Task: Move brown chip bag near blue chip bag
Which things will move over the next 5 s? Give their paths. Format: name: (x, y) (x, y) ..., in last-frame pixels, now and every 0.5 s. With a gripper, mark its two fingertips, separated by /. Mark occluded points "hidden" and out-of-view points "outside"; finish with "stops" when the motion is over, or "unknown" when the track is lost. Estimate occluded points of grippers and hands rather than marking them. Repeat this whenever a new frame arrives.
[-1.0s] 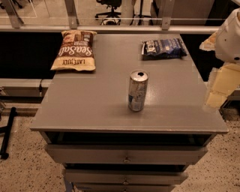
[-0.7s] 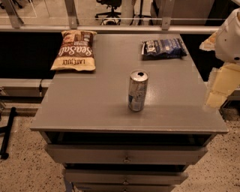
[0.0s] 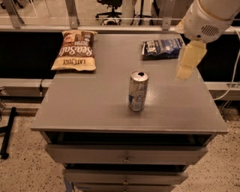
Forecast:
robot gripper: (181, 80)/(176, 29) (159, 59)/(159, 14) (139, 56)/(145, 13) (121, 56)/(133, 17) (110, 59)/(126, 23) (105, 56)/(123, 23) (98, 55)/(116, 25) (93, 57)/(111, 30) (86, 60)/(103, 37) (77, 60)/(91, 40) (73, 57)/(84, 44)

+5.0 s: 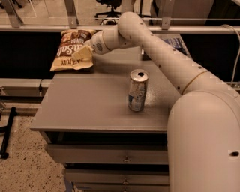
brown chip bag: (74, 50) (73, 49) (79, 45) (89, 42) (104, 41) (118, 41) (128, 41) (135, 41) (140, 40) stops
blue chip bag: (164, 49) (164, 49) (164, 49) (164, 49) (164, 49) (164, 49) (166, 49) (170, 49) (174, 49) stops
robot gripper: (73, 57)/(84, 44) (73, 56)/(81, 47) (80, 47)/(86, 41) (91, 39)/(96, 34) (105, 38)/(110, 34) (119, 38)/(124, 33) (129, 38)/(134, 33) (136, 38)/(141, 33) (140, 38)/(145, 32) (139, 44)/(147, 29) (146, 49)/(159, 26)

